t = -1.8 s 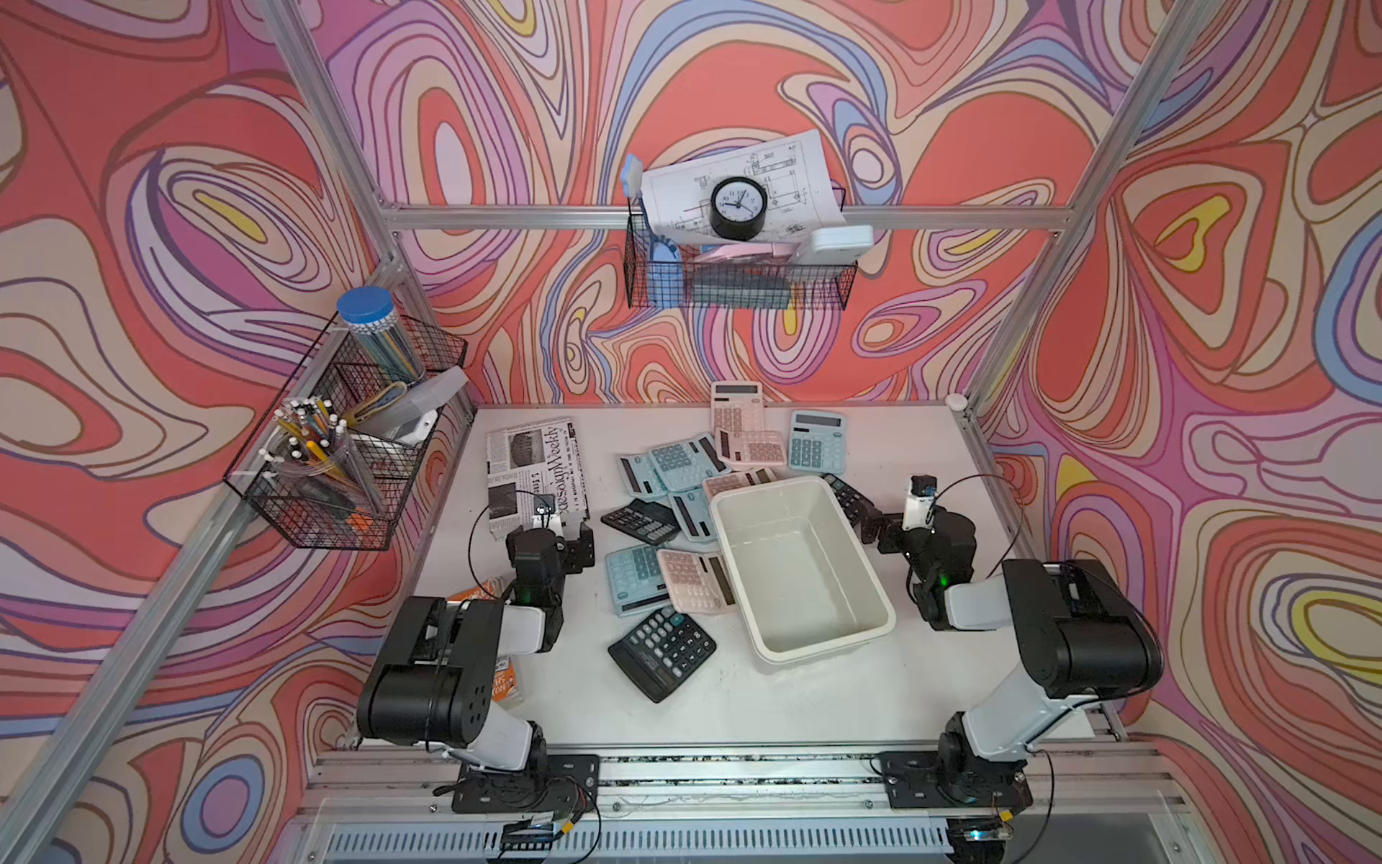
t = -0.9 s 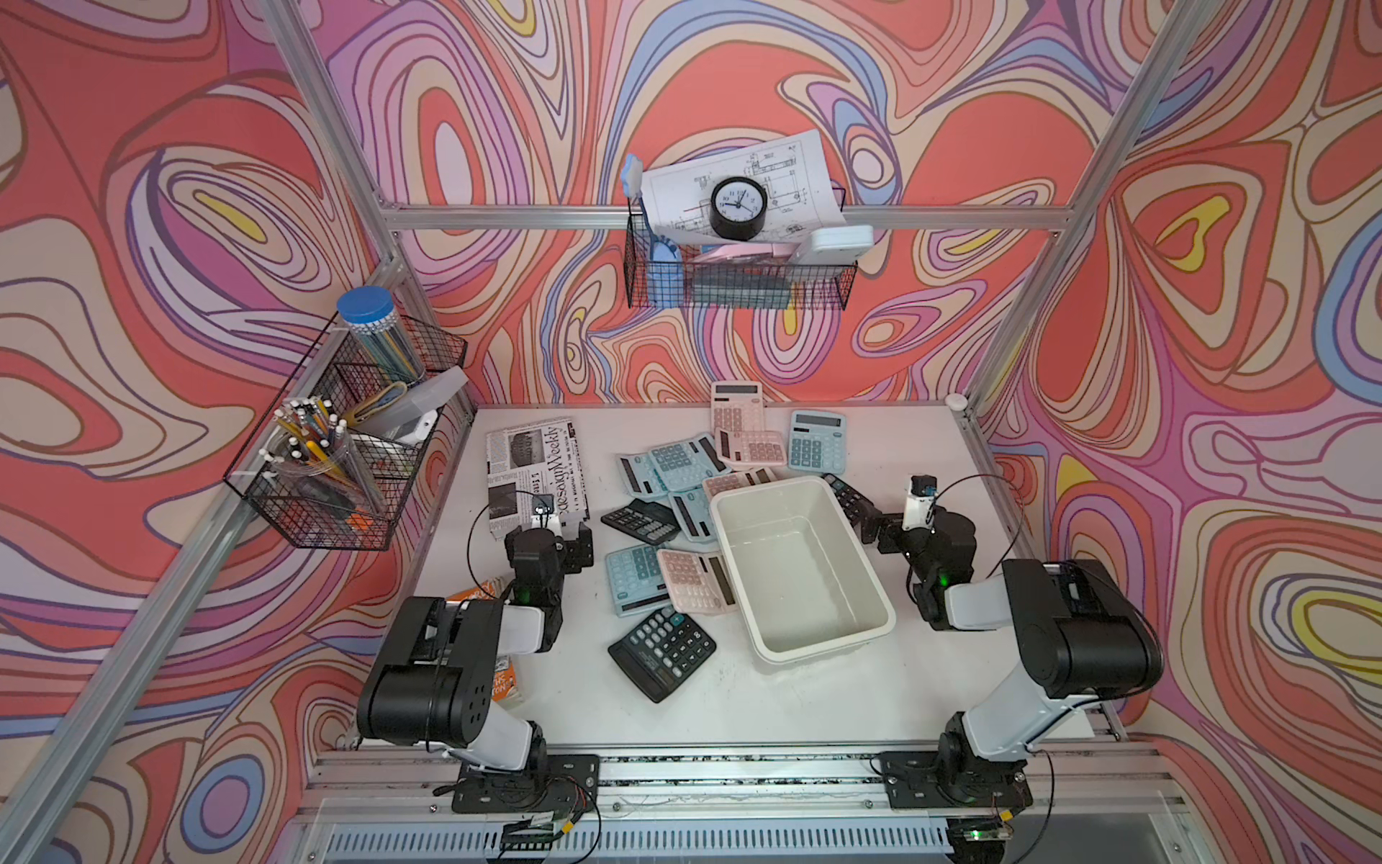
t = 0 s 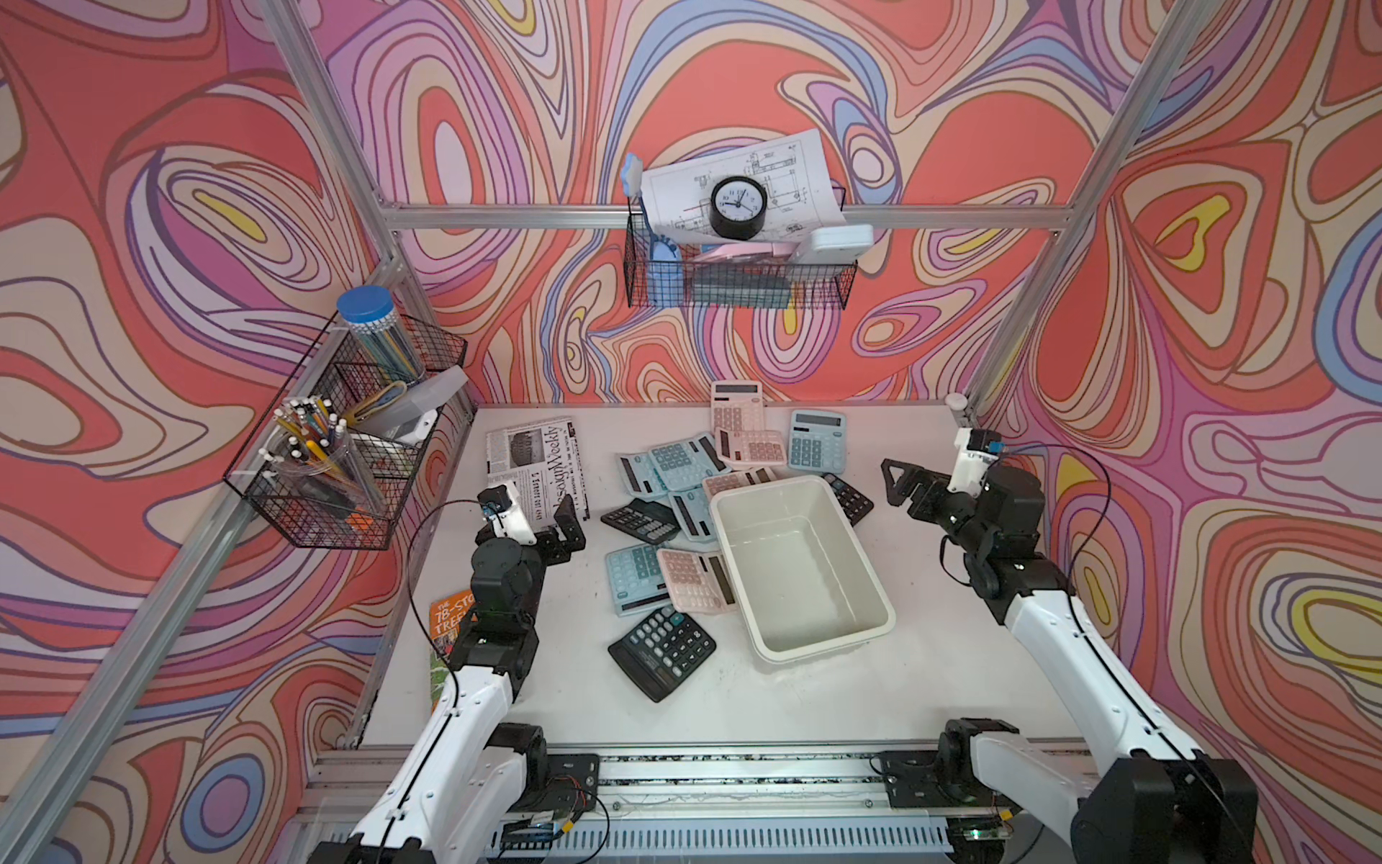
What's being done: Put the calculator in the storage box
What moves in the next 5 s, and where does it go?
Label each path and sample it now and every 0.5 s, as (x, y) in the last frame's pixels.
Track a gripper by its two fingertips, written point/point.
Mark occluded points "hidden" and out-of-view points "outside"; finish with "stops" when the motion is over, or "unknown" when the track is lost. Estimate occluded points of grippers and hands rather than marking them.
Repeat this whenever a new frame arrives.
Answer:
pink calculator: (695, 579) (695, 579) (695, 579) (695, 579) (694, 581) (691, 583) (691, 583) (688, 583) (674, 574) (657, 562) (653, 554)
robot's left gripper: (516, 511)/(570, 498) (558, 552)/(597, 531) (646, 603)/(688, 595) (670, 606)/(721, 605) (645, 601)/(700, 599) (627, 604)/(683, 600) (628, 618)/(681, 609) (655, 620)/(685, 612) (691, 590)/(692, 589) (655, 583)/(656, 583) (636, 583)/(638, 583)
robot's right gripper: (885, 465)/(930, 478) (859, 505)/(894, 523) (843, 535)/(871, 550) (826, 543)/(849, 547) (838, 542)/(844, 542) (867, 534)/(875, 536) (860, 563)/(867, 564) (842, 557)/(849, 558) (849, 559)/(856, 559) (838, 561)/(845, 561) (826, 545)/(871, 551)

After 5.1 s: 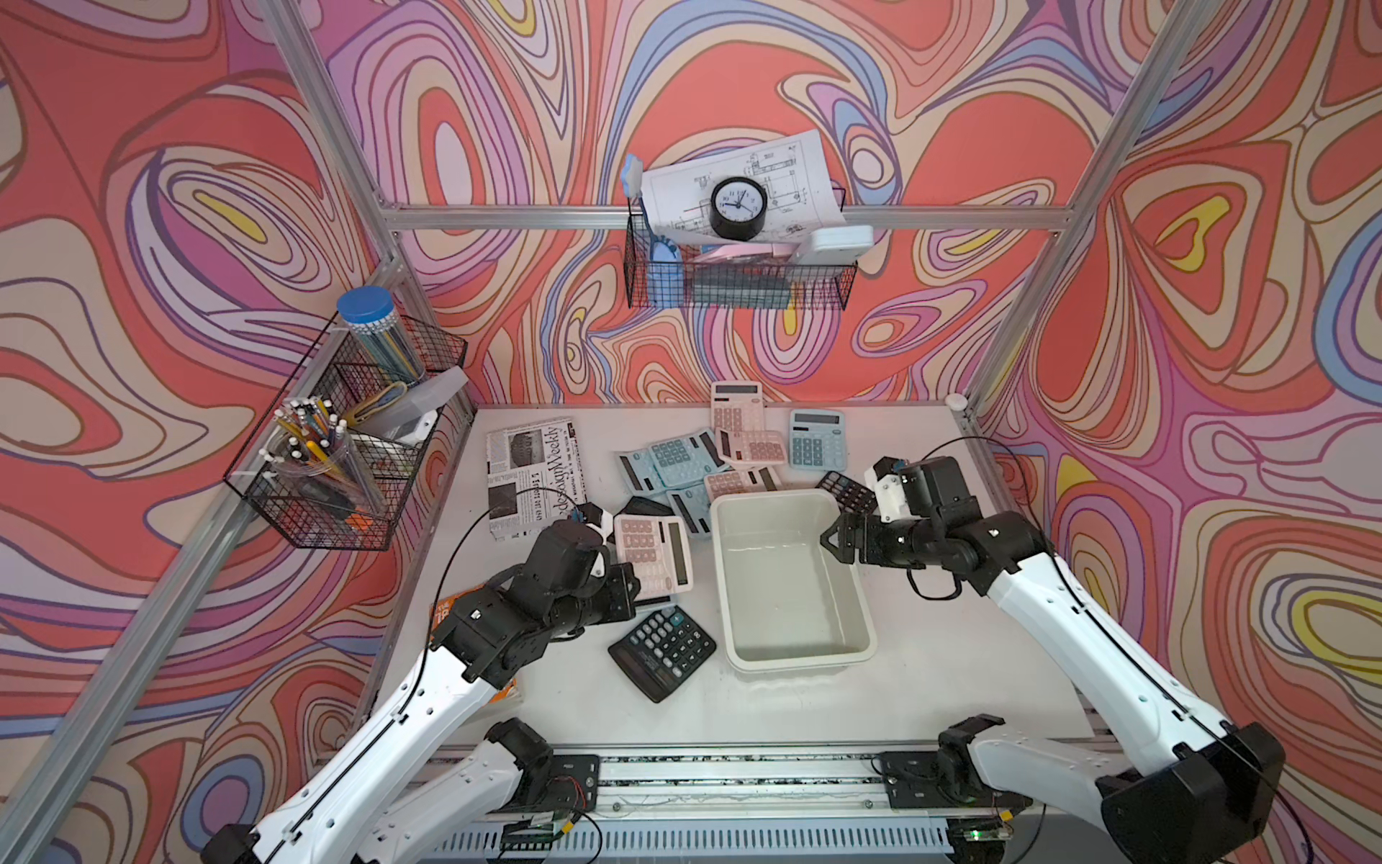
pink calculator: (652, 553) (687, 551) (728, 551) (738, 547) (741, 548) (756, 543) (784, 539) (783, 561) (769, 566) stops
robot's left gripper: (638, 584)/(639, 584) (665, 583)/(666, 583) (700, 581)/(700, 581) (710, 578)/(711, 577) (709, 579)/(713, 577) (654, 585)/(689, 573) (615, 604)/(659, 591) (603, 611)/(652, 598) (601, 613)/(651, 600) (602, 615)/(651, 602) (594, 634)/(644, 618)
robot's right gripper: (824, 540)/(869, 545) (793, 529)/(814, 531) (782, 537)/(793, 540) (776, 546)/(782, 548) (778, 548)/(780, 548) (791, 548)/(794, 549) (821, 538)/(825, 539) (808, 558)/(813, 558) (794, 558)/(798, 558) (798, 554)/(809, 554) (793, 533)/(807, 534)

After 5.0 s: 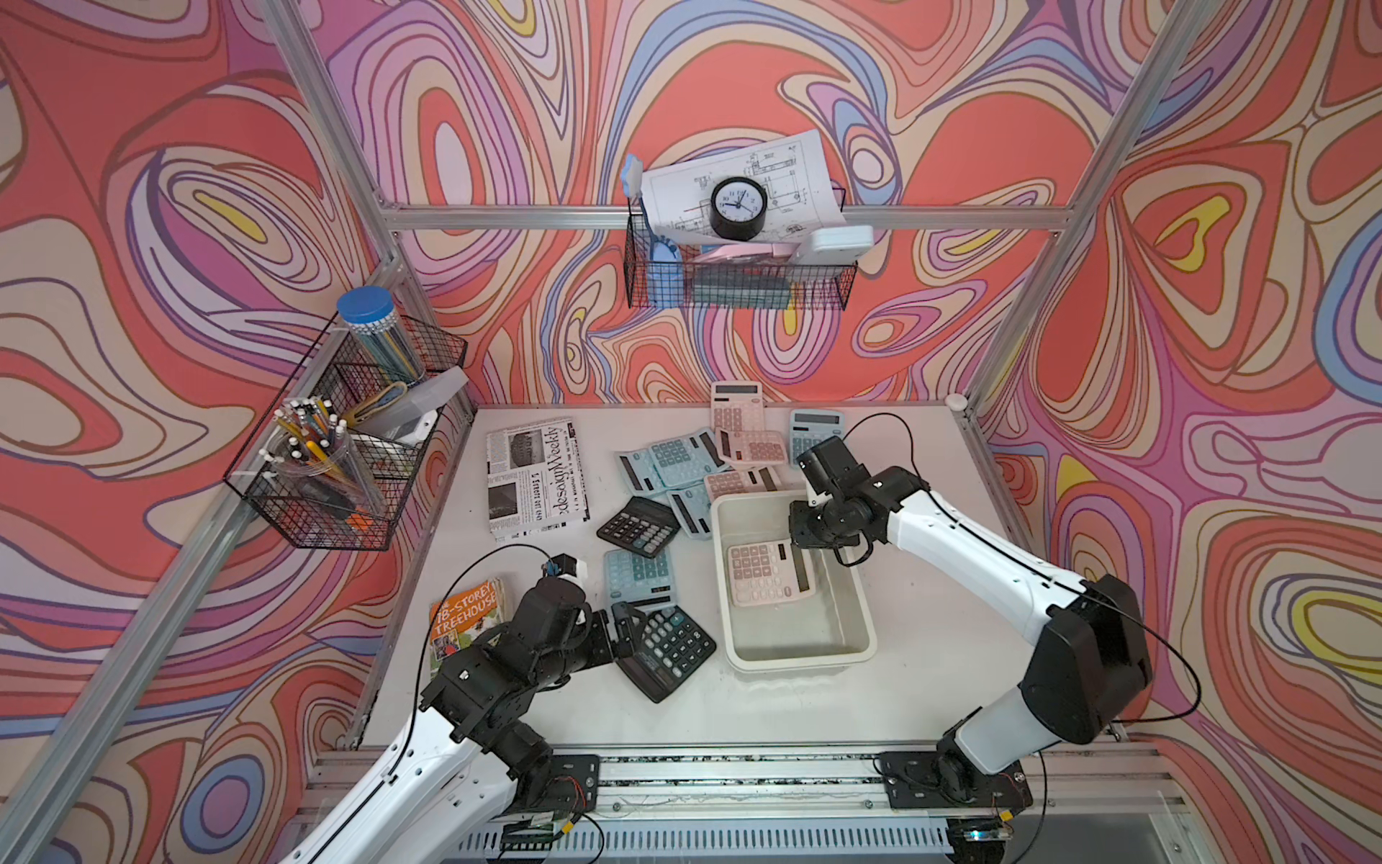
black calculator: (663, 650) (663, 650) (663, 655) (672, 655) (656, 643) (653, 608) (688, 568) (741, 566) (762, 572) (777, 575) (777, 571)
robot's left gripper: (594, 634)/(644, 618) (586, 671)/(636, 646) (622, 701)/(643, 683) (647, 676)/(648, 675) (627, 663)/(628, 662) (623, 626)/(624, 626) (661, 567)/(662, 567) (729, 565)/(730, 564) (747, 569)/(748, 569) (762, 571)/(763, 571) (764, 569)/(765, 568)
robot's right gripper: (793, 533)/(807, 534) (789, 526)/(834, 526) (789, 537)/(842, 535) (789, 540)/(841, 538) (793, 539)/(845, 537) (816, 524)/(873, 525) (851, 517)/(914, 523) (872, 515)/(937, 526) stops

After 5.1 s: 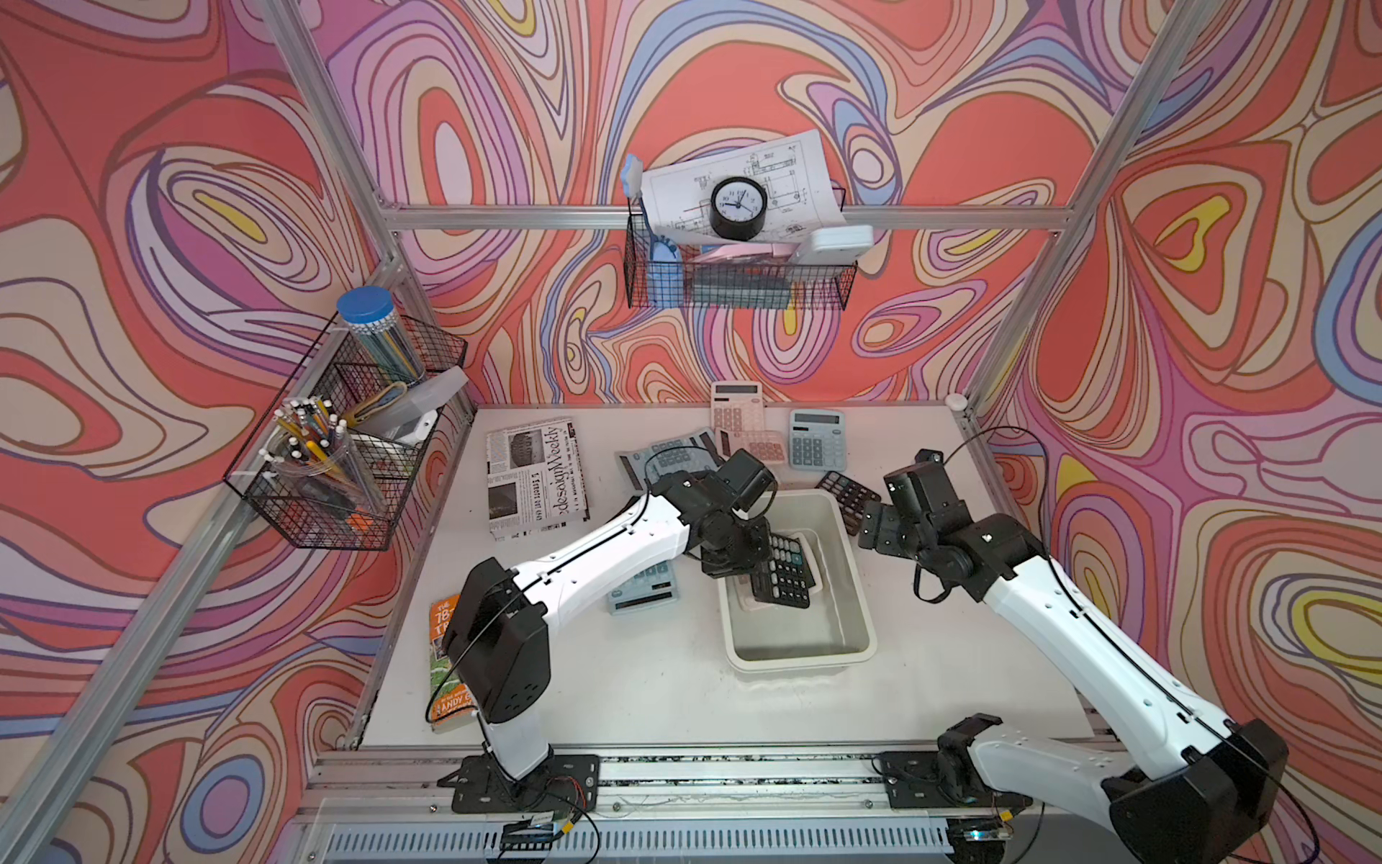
robot's left gripper: (758, 566)/(759, 566) (749, 570)/(750, 569) (761, 574)/(762, 573) (755, 571)/(756, 571) (748, 552)/(759, 549) (722, 545)/(754, 540) (635, 582)/(683, 568) (631, 588)/(658, 565) (633, 569)/(647, 551) (641, 561)/(641, 561) (617, 562)/(630, 545)
robot's right gripper: (871, 520)/(934, 532) (870, 520)/(933, 532) (870, 520)/(933, 532) (868, 521)/(931, 532) (863, 524)/(924, 534) (846, 528)/(904, 532) (828, 534)/(881, 534) (818, 536)/(868, 536) stops

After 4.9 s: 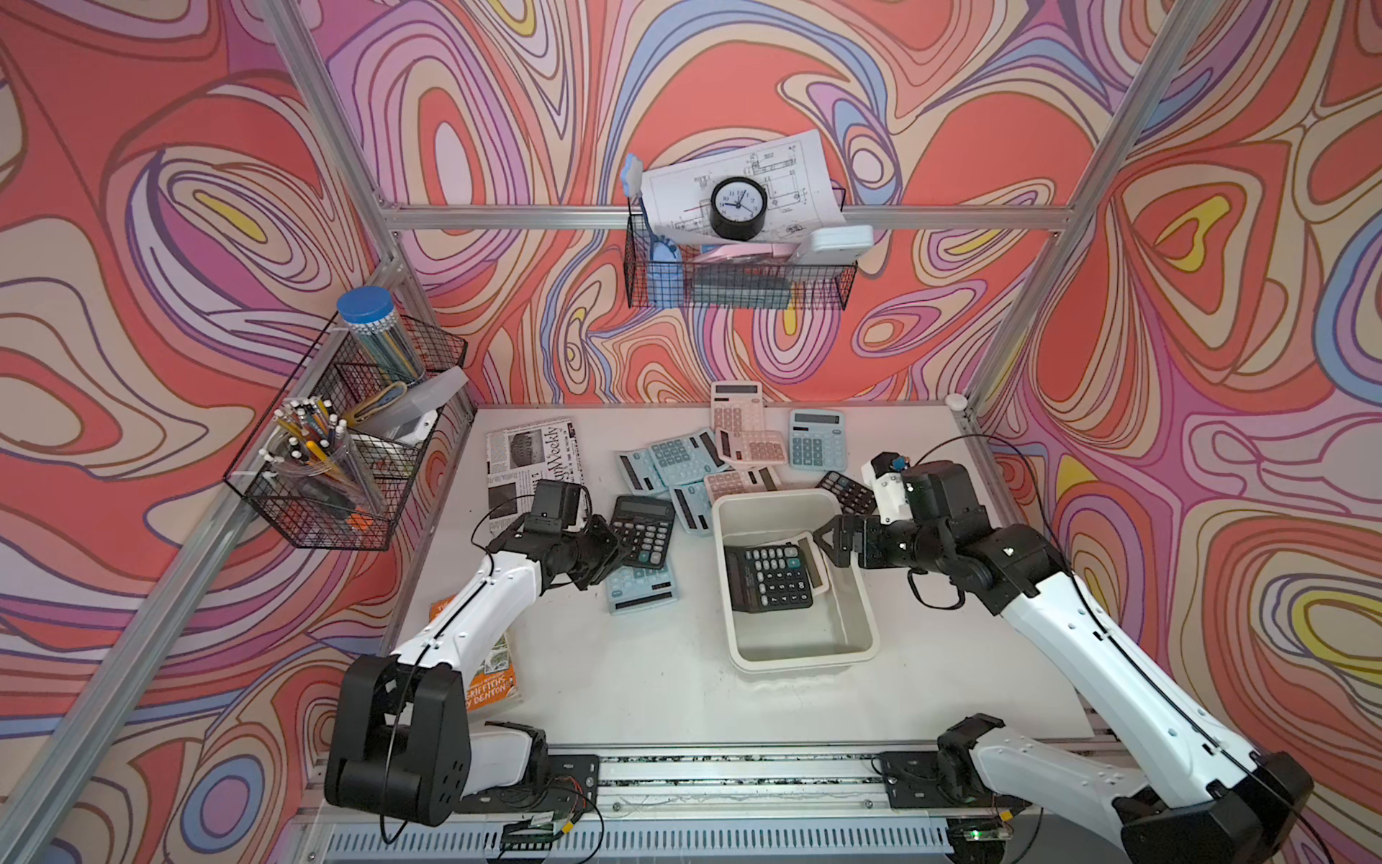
black calculator: (639, 529) (637, 529) (641, 529) (646, 529) (646, 523) (647, 520) (642, 517) (629, 513) (619, 504) (668, 520) (708, 558)
robot's left gripper: (622, 557)/(630, 548) (608, 597)/(627, 565) (614, 573)/(626, 545) (618, 560)/(627, 534) (620, 547)/(626, 521) (624, 542)/(626, 524) (631, 539)/(632, 527) (623, 532)/(623, 531) (595, 514)/(596, 513) (635, 514)/(636, 514) (667, 555)/(668, 555)
robot's right gripper: (818, 536)/(869, 536) (818, 537)/(869, 537) (818, 538)/(869, 537) (818, 537)/(869, 537) (818, 537)/(869, 537) (817, 537)/(868, 537) (817, 539)/(868, 538) (817, 539)/(867, 539) (811, 540)/(858, 539) (792, 515)/(835, 516) (762, 499)/(785, 498)

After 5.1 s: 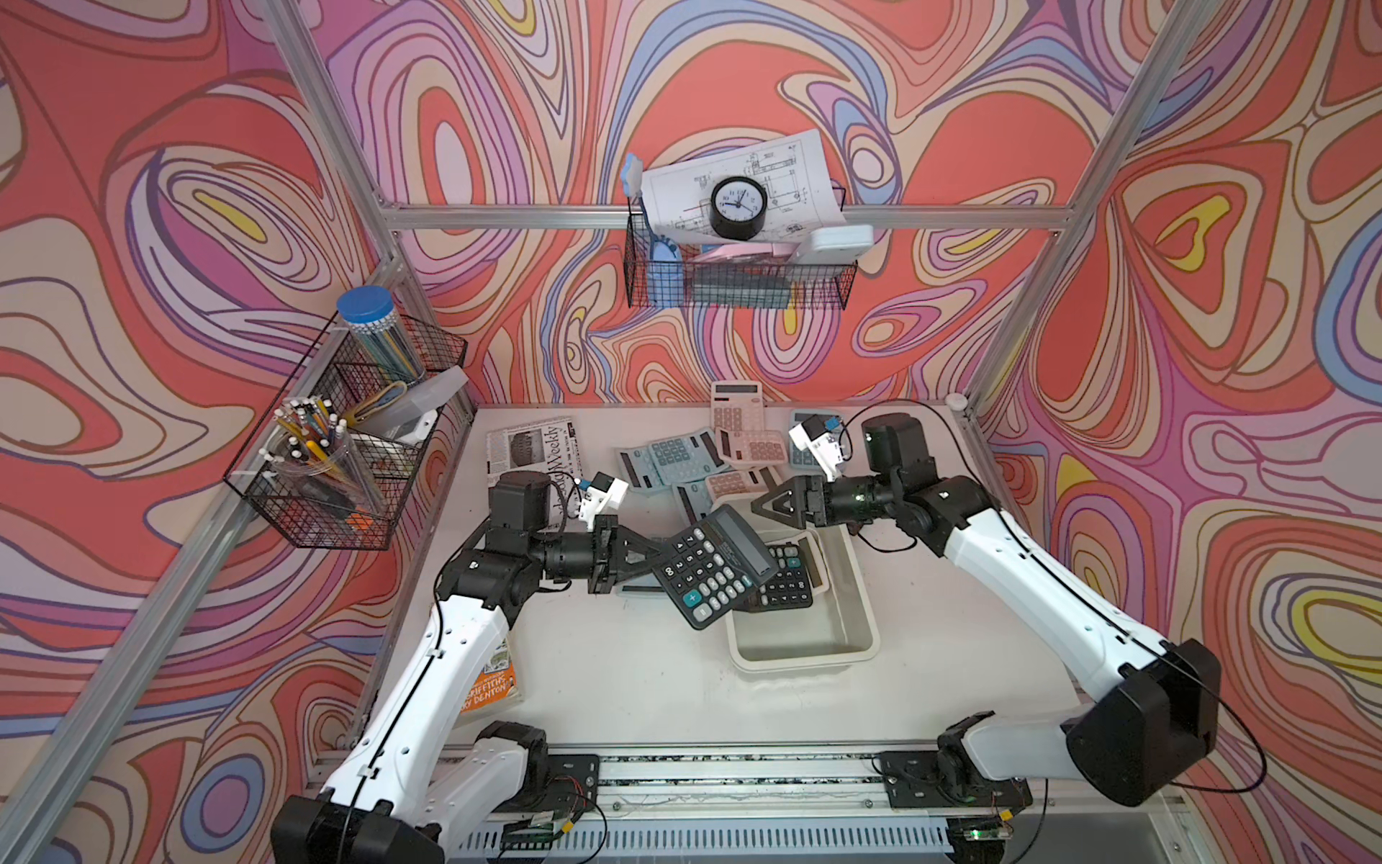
black calculator: (715, 566) (718, 564) (727, 564) (741, 564) (801, 557) (818, 600) (802, 620) (795, 630) stops
robot's left gripper: (669, 556)/(670, 555) (673, 554)/(673, 553) (673, 554)/(673, 553) (645, 556)/(668, 532) (598, 565)/(639, 540) (598, 575)/(638, 547) (598, 575)/(637, 545) (597, 576)/(634, 546) (597, 577)/(634, 547) (592, 588)/(631, 557) (599, 650)/(631, 609)
robot's right gripper: (754, 507)/(773, 507) (749, 528)/(756, 529) (747, 538)/(748, 538) (776, 537)/(778, 537) (839, 539)/(844, 540) (848, 575)/(853, 576) (829, 597)/(834, 597) (816, 605)/(822, 605) (816, 608)/(836, 608) (818, 577)/(860, 576) (780, 546)/(842, 542)

